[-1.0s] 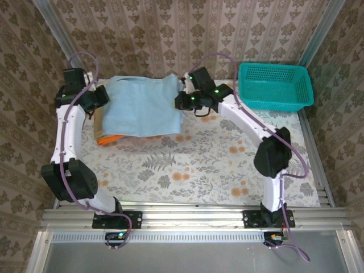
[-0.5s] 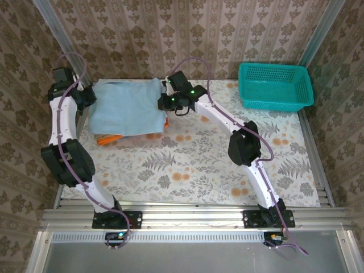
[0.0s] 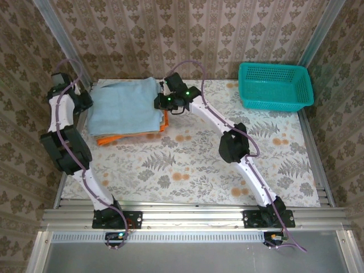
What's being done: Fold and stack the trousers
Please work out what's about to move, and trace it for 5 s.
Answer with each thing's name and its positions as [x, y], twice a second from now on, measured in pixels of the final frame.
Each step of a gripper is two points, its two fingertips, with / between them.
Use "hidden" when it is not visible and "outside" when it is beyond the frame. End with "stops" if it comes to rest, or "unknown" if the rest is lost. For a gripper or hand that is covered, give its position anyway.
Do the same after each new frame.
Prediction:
light blue folded trousers: [125, 107] [126, 108] [126, 108] [126, 108] [122, 103] [111, 92] [107, 88] stops
tan folded trousers: [129, 111] [129, 111] [129, 111] [129, 111] [125, 107] [115, 97] [111, 93] stops
orange folded trousers: [131, 115] [131, 115] [131, 115] [131, 115] [128, 110] [118, 101] [114, 97] stops
robot's left gripper: [89, 105]/[89, 104] [78, 104]/[94, 95] [124, 129]/[144, 126] [133, 146]/[148, 142] [127, 142]/[140, 138] [113, 126]/[125, 122] [106, 120]/[118, 116] [103, 125]/[121, 118] [93, 135]/[114, 126] [106, 138]/[126, 136] [105, 128]/[125, 126]
robot's right gripper: [156, 105]/[158, 105] [160, 102]/[169, 103] [196, 107]/[207, 110] [203, 121]/[213, 124] [205, 125]/[215, 128] [207, 122]/[216, 125] [211, 120]/[221, 123] [215, 118]/[226, 121] [229, 123]/[248, 124] [244, 130]/[265, 130] [242, 131]/[261, 130]

